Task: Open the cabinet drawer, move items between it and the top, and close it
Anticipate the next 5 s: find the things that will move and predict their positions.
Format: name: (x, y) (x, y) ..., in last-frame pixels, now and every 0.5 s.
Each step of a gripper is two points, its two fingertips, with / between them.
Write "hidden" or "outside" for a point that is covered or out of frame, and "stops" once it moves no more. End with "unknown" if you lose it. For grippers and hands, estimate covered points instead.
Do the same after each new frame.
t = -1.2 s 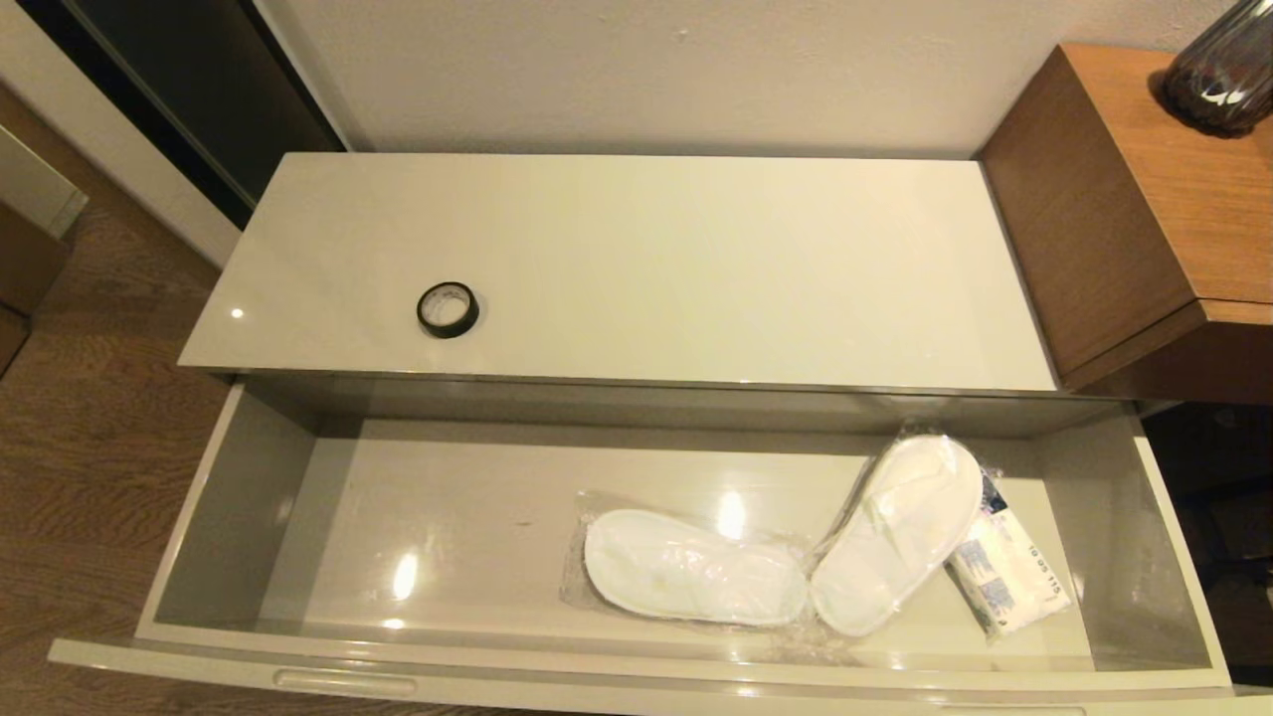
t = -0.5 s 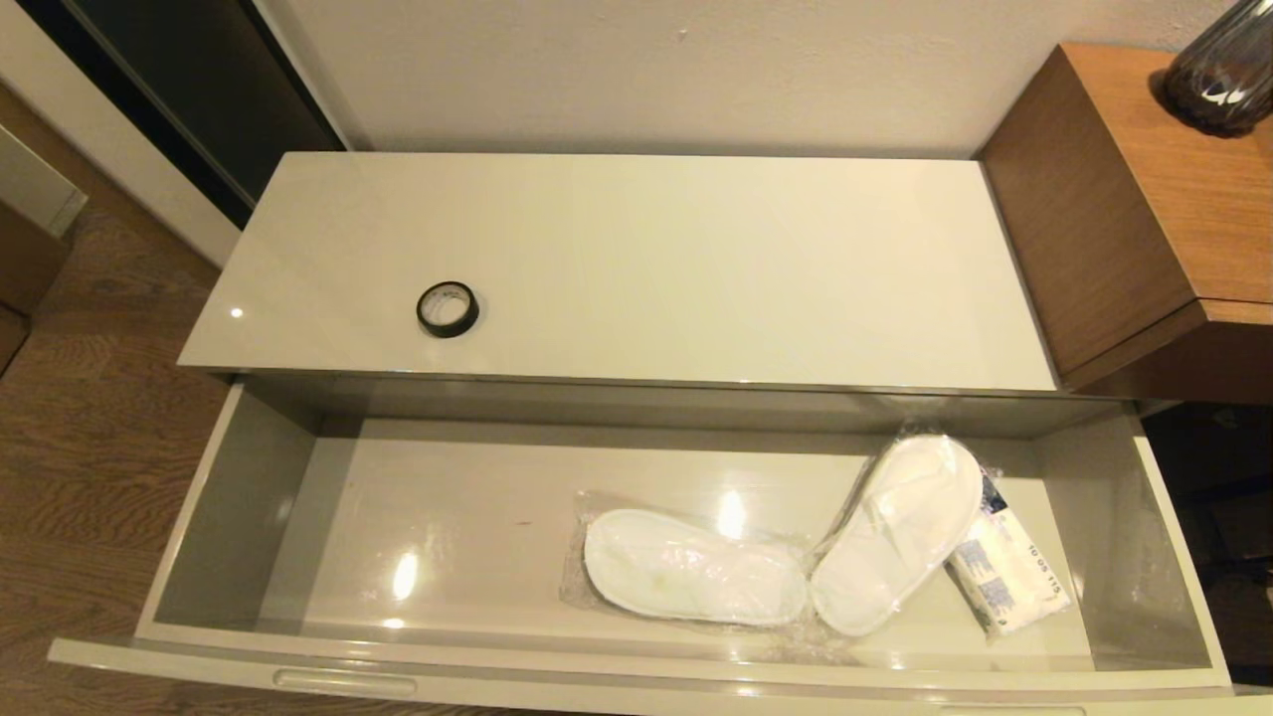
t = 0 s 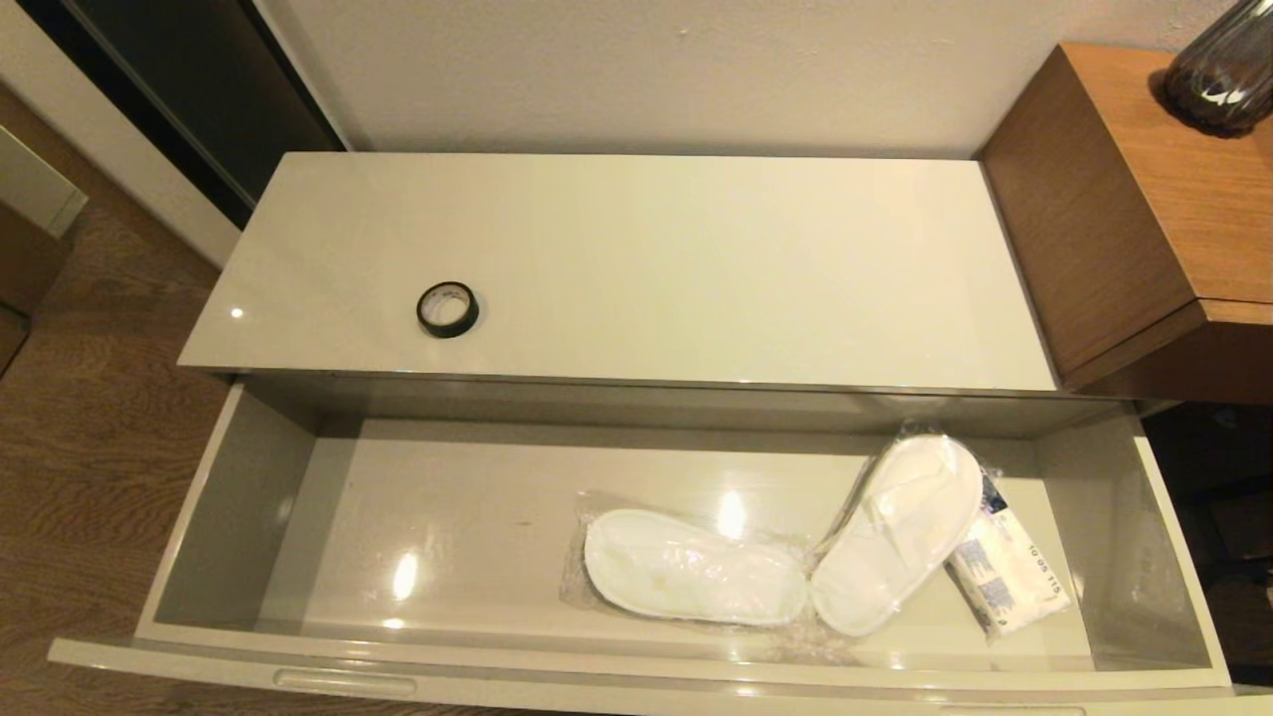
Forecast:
glossy cream cabinet drawer: (676, 545) (676, 545) (676, 545) (676, 545) (676, 545) (676, 545) (676, 545) (677, 540) (681, 465) (682, 404) (682, 400)
wrapped white slippers: (694, 569) (694, 569) (694, 569) (694, 569) (694, 569) (694, 569) (694, 569) (694, 563) (694, 483) hidden hidden
wrapped white slippers: (897, 533) (897, 533) (897, 533) (897, 533) (897, 533) (897, 533) (897, 533) (896, 527) (883, 453) hidden hidden
white and blue tissue pack: (999, 559) (999, 559) (999, 559) (999, 559) (999, 559) (999, 559) (999, 559) (997, 553) (979, 479) hidden hidden
robot's left gripper: outside outside outside outside outside (141, 714)/(146, 714) (259, 660)/(264, 658) (294, 680)/(299, 678) (324, 518)/(327, 516) (294, 462)/(298, 459) (12, 567)/(17, 563)

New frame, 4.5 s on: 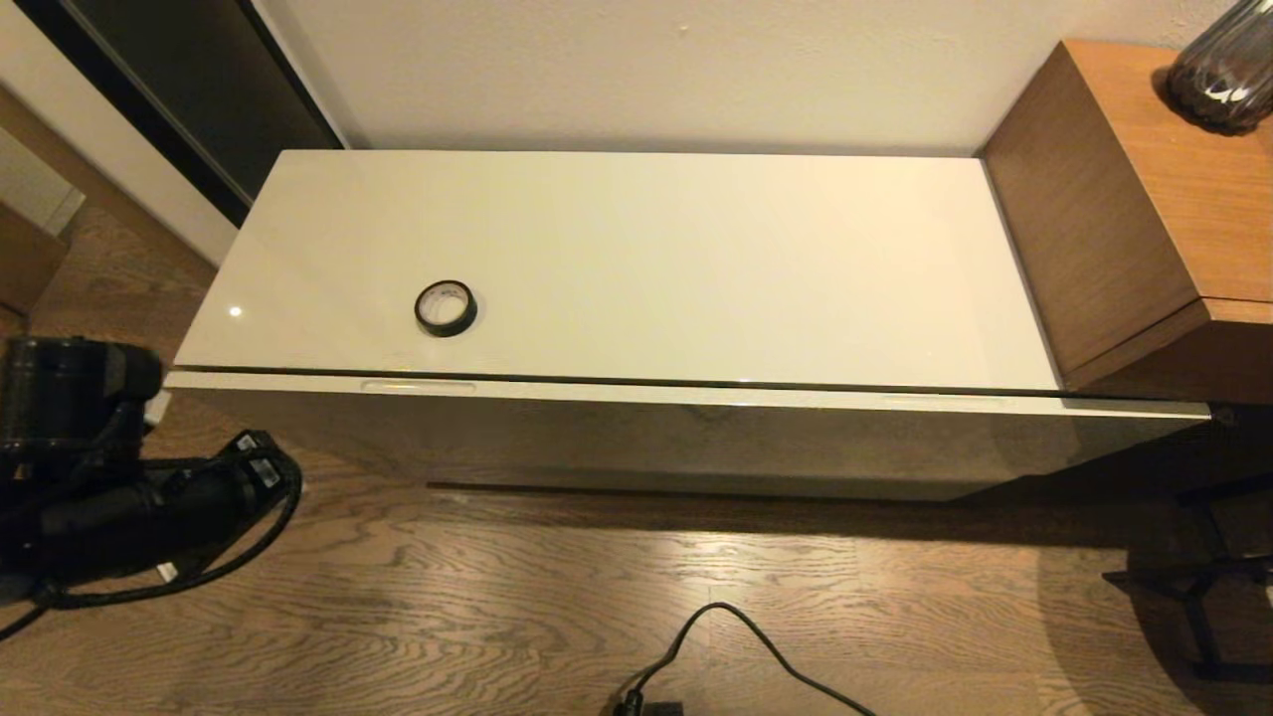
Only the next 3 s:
robot's left gripper: (299, 463)/(303, 460) (55, 540)/(60, 536) outside outside outside outside outside

